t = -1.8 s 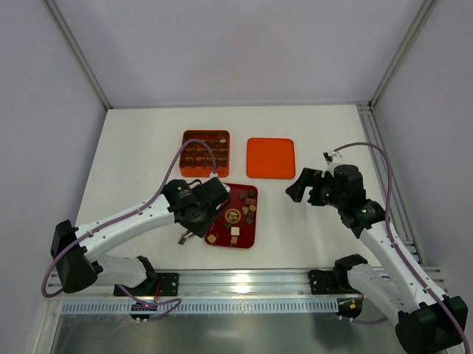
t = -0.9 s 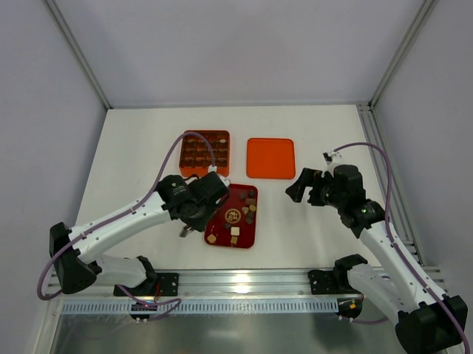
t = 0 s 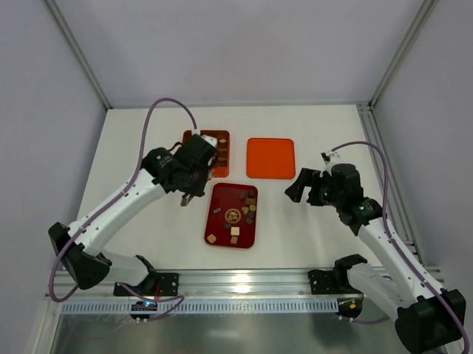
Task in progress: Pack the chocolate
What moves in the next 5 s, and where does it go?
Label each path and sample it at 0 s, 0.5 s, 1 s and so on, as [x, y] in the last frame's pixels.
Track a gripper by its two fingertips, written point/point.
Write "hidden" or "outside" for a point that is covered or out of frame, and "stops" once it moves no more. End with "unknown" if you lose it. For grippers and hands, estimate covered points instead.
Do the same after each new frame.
metal tongs: [197, 182] [190, 154] [188, 147] [187, 145] [188, 145] [194, 157] [209, 193] [215, 220] [220, 238] [220, 240] [223, 240]
robot's left gripper: [195, 189]/[200, 191] [190, 162]/[195, 162] [183, 153]/[188, 153] [183, 153]/[189, 153] [182, 153]/[191, 154] [190, 159]/[199, 160] [208, 202]/[217, 205] [213, 233]/[221, 237] [214, 243]/[223, 248] stops

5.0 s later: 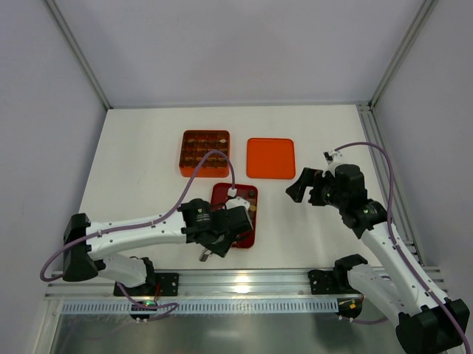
metal tongs: [223, 240] [223, 240] [221, 220] [208, 179] [194, 145] [195, 144] [195, 144] [196, 146] [206, 167] [219, 204] [226, 222]
robot's left gripper: [214, 244]/[223, 250] [216, 244]/[222, 248] [217, 235]/[223, 238] [204, 183]/[211, 184] [192, 154]/[199, 154] [193, 152]/[199, 153] [192, 152]/[200, 153] [192, 154]/[200, 155] [200, 173]/[209, 175] [214, 210]/[222, 214] [219, 229]/[227, 234]

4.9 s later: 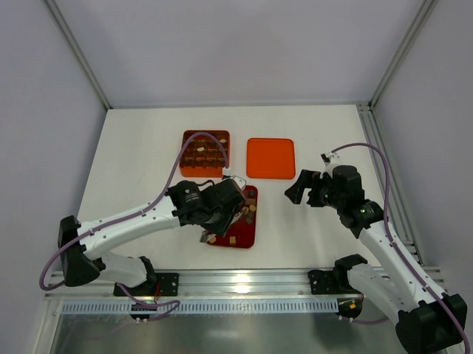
metal tongs: [223, 221] [231, 225] [236, 228] [236, 229] [233, 227] [230, 225] [229, 226] [230, 226] [231, 228] [231, 228] [226, 222]
robot's left gripper: [217, 226]/[225, 230] [224, 232]/[232, 237] [227, 232]/[235, 237] [228, 233]/[234, 237] [227, 232]/[233, 236] [223, 230]/[229, 234] [222, 231]/[228, 234] [222, 232]/[229, 237] [222, 233]/[229, 237] [223, 233]/[228, 237] [220, 229]/[226, 232]

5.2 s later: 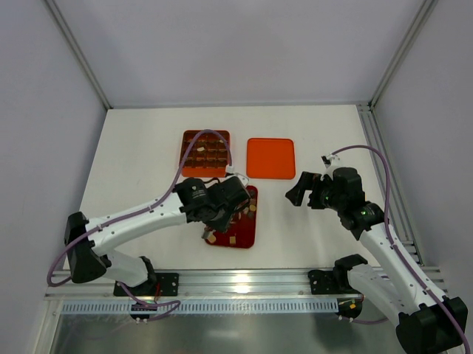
metal tongs: [223, 218] [208, 184] [201, 154] [202, 146] [202, 147] [199, 145] [167, 135] [144, 140] [141, 155] [142, 164] [142, 164]
robot's left gripper: [218, 222]/[223, 226] [204, 190]/[211, 192] [199, 161]/[205, 162] [202, 155]/[208, 156] [200, 155]/[208, 156] [198, 152]/[206, 152] [160, 149]/[168, 147] [147, 156]/[154, 153] [143, 166]/[150, 164] [142, 174]/[152, 170] [138, 175]/[154, 170]
robot's right gripper: [287, 194]/[308, 195] [287, 194]/[308, 195] [285, 193]/[306, 195] [284, 192]/[305, 193] [284, 191]/[304, 193] [283, 191]/[304, 193] [281, 192]/[301, 193] stops

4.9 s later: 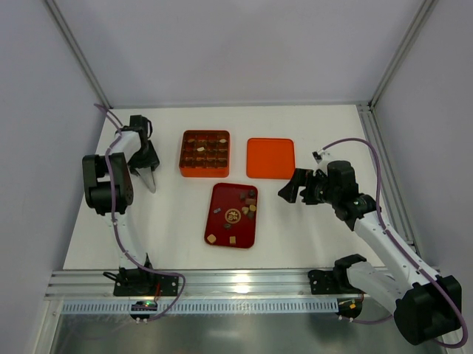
robot's left gripper: [139, 175]/[153, 170] [134, 177]/[154, 169] [125, 161]/[147, 150] [198, 150]/[222, 147] [229, 156]/[250, 155] [239, 156]/[259, 154] [244, 152]/[264, 150] [240, 152]/[259, 150] [242, 151]/[260, 148] [251, 156]/[264, 152] [262, 148]/[263, 148]
robot's right gripper: [279, 192]/[299, 193] [280, 193]/[300, 194] [282, 175]/[304, 178] [288, 153]/[302, 157] [289, 155]/[298, 157] [290, 157]/[295, 158] [292, 159]/[293, 159] [296, 157]/[297, 157] stops

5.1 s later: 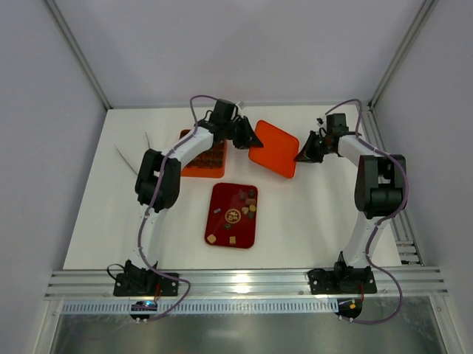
orange lid: [274, 149] [270, 153] [265, 156] [262, 162] [261, 165] [260, 165] [256, 163] [243, 153] [216, 131] [196, 140] [199, 138]
robot's left gripper: [262, 146]/[263, 146] [257, 150]/[258, 149] [252, 154]/[252, 154] [247, 163]/[248, 162] [246, 163]/[247, 163] [245, 165]/[248, 163] [233, 148]/[249, 136] [190, 114]/[203, 98] [157, 113]/[176, 100] [159, 139]/[178, 129] [164, 146]/[183, 137]
robot's right gripper: [295, 159]/[295, 159] [289, 149]/[307, 154] [254, 180]/[274, 169] [253, 186]/[266, 173] [253, 177]/[260, 169] [257, 172]/[258, 171] [258, 171]/[259, 169] [245, 161]/[246, 160] [213, 132]/[214, 133] [198, 131]/[199, 132] [203, 133]/[203, 134]

